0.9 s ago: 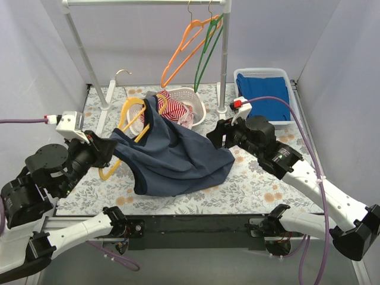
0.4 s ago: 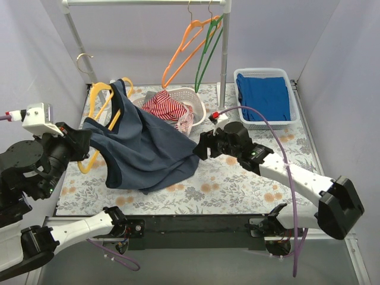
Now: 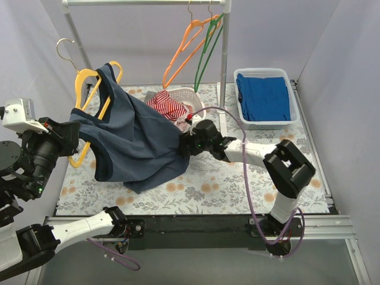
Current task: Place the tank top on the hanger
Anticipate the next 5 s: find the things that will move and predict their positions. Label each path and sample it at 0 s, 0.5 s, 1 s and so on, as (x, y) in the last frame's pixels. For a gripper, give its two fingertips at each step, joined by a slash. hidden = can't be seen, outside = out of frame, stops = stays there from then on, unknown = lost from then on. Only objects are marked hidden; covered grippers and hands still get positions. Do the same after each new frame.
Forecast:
navy tank top: (131, 136) (113, 132) (118, 140) (125, 146) (125, 147) (121, 146) (118, 140) (117, 132) (115, 119) (110, 101) (109, 103)
yellow hanger: (92, 102) (76, 95) (99, 98) (115, 103) (115, 104) (93, 101) (87, 92) (90, 82) (92, 63) (86, 46) (84, 46)
robot's left gripper: (77, 120)/(80, 120) (64, 115)/(67, 114) (98, 110)/(101, 110) (109, 114)/(112, 114) (113, 111)/(116, 110) (90, 104)/(93, 103) (88, 97)/(91, 96) (81, 91)/(84, 91) (86, 71)/(89, 71) (82, 54)/(84, 53) (79, 53)/(82, 53)
robot's right gripper: (177, 152)/(188, 147) (149, 153)/(149, 153) (115, 144)/(117, 142) (127, 166)/(134, 159) (128, 166)/(135, 157) (142, 169)/(148, 160) (162, 182)/(168, 172) (166, 185)/(172, 174) stops

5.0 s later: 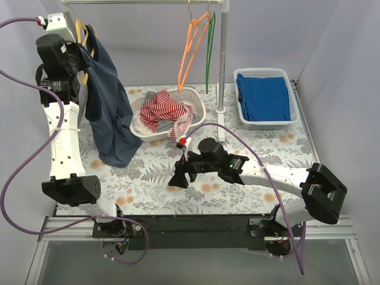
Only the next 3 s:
robot's left gripper: (79, 53)/(82, 53) (78, 60)/(81, 59) (61, 59)/(85, 51) (56, 43)/(83, 34) (109, 76)/(129, 69) (145, 130)/(163, 124) (170, 154)/(189, 151)
robot's right gripper: (168, 183)/(174, 172) (168, 183)/(174, 172) (169, 184)/(175, 173) (170, 182)/(177, 171) (176, 172)/(185, 161) (188, 162)/(200, 152) (201, 163)/(215, 155)

